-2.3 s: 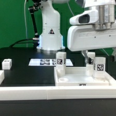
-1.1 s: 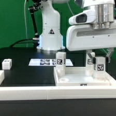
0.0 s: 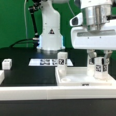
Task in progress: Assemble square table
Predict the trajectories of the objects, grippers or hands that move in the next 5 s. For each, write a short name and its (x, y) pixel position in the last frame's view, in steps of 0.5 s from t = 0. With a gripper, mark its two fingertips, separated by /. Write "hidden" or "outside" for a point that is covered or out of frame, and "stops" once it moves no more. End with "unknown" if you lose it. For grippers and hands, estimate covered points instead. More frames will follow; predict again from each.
gripper: (96, 63)/(104, 64) (96, 63)/(102, 64) (95, 63)/(108, 65) (95, 63)/outside (94, 64)/(115, 64) (94, 65)/(113, 64) (96, 65)/(109, 64) (98, 65)/(107, 64) (97, 65)/(107, 65) (99, 65)/(107, 66) (100, 65)/(107, 66)

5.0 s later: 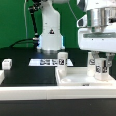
gripper: (100, 65)/(107, 66) (95, 64)/(113, 65) (93, 64)/(115, 63) (92, 65)/(113, 64) (93, 66)/(110, 63) (97, 65)/(105, 64) (97, 65)/(106, 64) (97, 65)/(107, 66) (100, 65)/(108, 66) (101, 65)/(107, 66) (95, 65)/(113, 67)

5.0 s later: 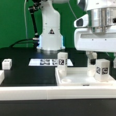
gripper: (95, 65)/(113, 67) (94, 65)/(115, 66) (93, 66)/(114, 65) (94, 66)/(113, 64) (99, 66)/(107, 65) (98, 66)/(108, 65) (99, 65)/(108, 66) (100, 65)/(107, 66) (99, 65)/(109, 67) (94, 65)/(114, 66) (94, 65)/outside

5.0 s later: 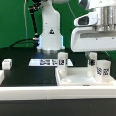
gripper: (94, 65)/outside (94, 66)/(114, 64) (96, 66)/(110, 64) (99, 65)/(107, 65) (98, 65)/(108, 65) (99, 65)/(107, 66) (101, 64)/(107, 66) (100, 64)/(107, 66) (96, 64)/(114, 66) (92, 65)/(114, 66) (92, 66)/(114, 65)

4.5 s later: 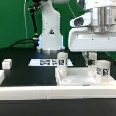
white table leg: (103, 71) (103, 71) (103, 71) (102, 71) (100, 72) (97, 72) (95, 71) (93, 71) stops
white square tabletop with legs: (83, 78) (83, 78) (83, 78) (82, 78) (81, 78) (79, 77) (77, 77) (76, 77) stops
gripper: (92, 65)/(114, 66) (92, 66)/(114, 65) (93, 66)/(113, 65) (98, 66)/(107, 65) (95, 66)/(104, 66) (90, 65)/(99, 66) (82, 59)/(102, 60) (72, 52)/(92, 53) (64, 52)/(84, 52) (48, 52)/(66, 52) (26, 54)/(44, 54)

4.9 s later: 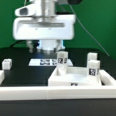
gripper: (33, 53)/(52, 53) (14, 54)/(32, 55) (3, 55)/(22, 55) (4, 56)/(22, 56) outside/(13, 58) outside/(15, 59) (1, 65)/(17, 63) (2, 66)/(19, 63) outside/(15, 63) outside/(15, 63) outside/(15, 63)

